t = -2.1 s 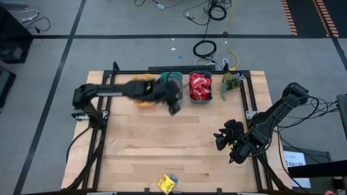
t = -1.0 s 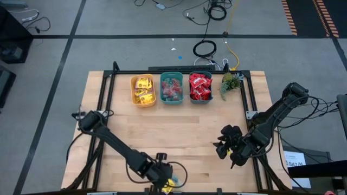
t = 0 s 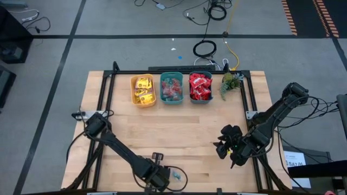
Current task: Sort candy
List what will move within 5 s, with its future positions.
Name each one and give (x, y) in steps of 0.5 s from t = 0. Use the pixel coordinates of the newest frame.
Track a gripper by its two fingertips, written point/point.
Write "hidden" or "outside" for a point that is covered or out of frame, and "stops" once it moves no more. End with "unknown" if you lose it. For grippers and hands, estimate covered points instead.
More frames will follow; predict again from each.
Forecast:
yellow candy packet: hidden (164, 173) (162, 152) (161, 132) (159, 111) (159, 111) (159, 111) (159, 111) (159, 111) hidden hidden
robot's left gripper: (159, 172)/(159, 173) (159, 164)/(159, 165) (164, 128)/(164, 128) (147, 87)/(147, 87) (144, 82)/(145, 82) (143, 80)/(143, 81) (142, 79)/(144, 82) (142, 79)/(145, 83) (148, 88)/(150, 92) (161, 110)/(162, 115) (160, 112)/(161, 117)

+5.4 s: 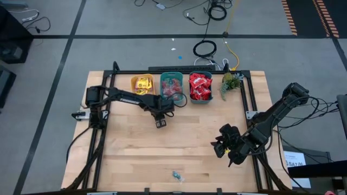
yellow candy packet: hidden hidden hidden hidden (146, 83) (147, 84) (150, 87) stops
robot's left gripper: (159, 115)/(160, 118) (161, 113)/(161, 113) (165, 103)/(165, 103) (161, 91)/(161, 91) (147, 85)/(147, 85) (144, 84)/(144, 85) (143, 84)/(145, 86) (150, 89)/(151, 91) (165, 115)/(165, 118) (175, 147)/(174, 151) (177, 160)/(175, 163)

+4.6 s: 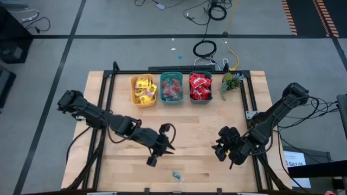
teal candy in clear wrapper: (177, 176) hidden hidden hidden hidden hidden hidden hidden hidden hidden (171, 87)
robot's left gripper: (175, 150)/(173, 154) (179, 161)/(177, 165) (182, 169)/(179, 174) (179, 174)/(175, 179) (177, 175)/(176, 176) (186, 144)/(186, 144) (177, 90)/(177, 90) (171, 80)/(171, 81) (168, 79)/(169, 83) (178, 91)/(179, 94) (182, 119)/(182, 123)
robot's right gripper: (212, 147)/(216, 141) (212, 149)/(215, 144) (212, 150)/(216, 145) (212, 150)/(216, 145) (212, 152)/(215, 147) (212, 152)/(215, 147) (210, 149)/(214, 144) (208, 142)/(212, 138) stops

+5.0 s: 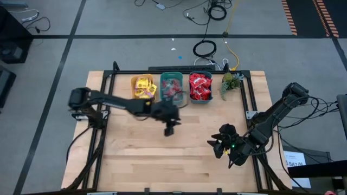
robot's left gripper: (182, 119)/(182, 123) (156, 120)/(156, 123) (146, 114)/(146, 118) (140, 113)/(139, 117) (133, 112)/(132, 116) (137, 117)/(136, 121) (137, 112)/(137, 116) (136, 106)/(137, 110) stops
robot's right gripper: (208, 141)/(211, 136) (207, 141)/(211, 136) (207, 141)/(211, 136) (207, 140)/(211, 136) (207, 141)/(211, 136) (207, 140)/(211, 136) (207, 141)/(211, 136) (207, 141)/(211, 136) (207, 141)/(211, 136) (202, 138)/(205, 132) (196, 124)/(197, 119)

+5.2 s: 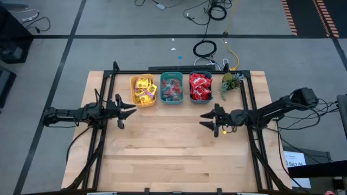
robot's right gripper: (199, 122)/(199, 117) (209, 116)/(209, 110) (217, 115)/(217, 109) stops

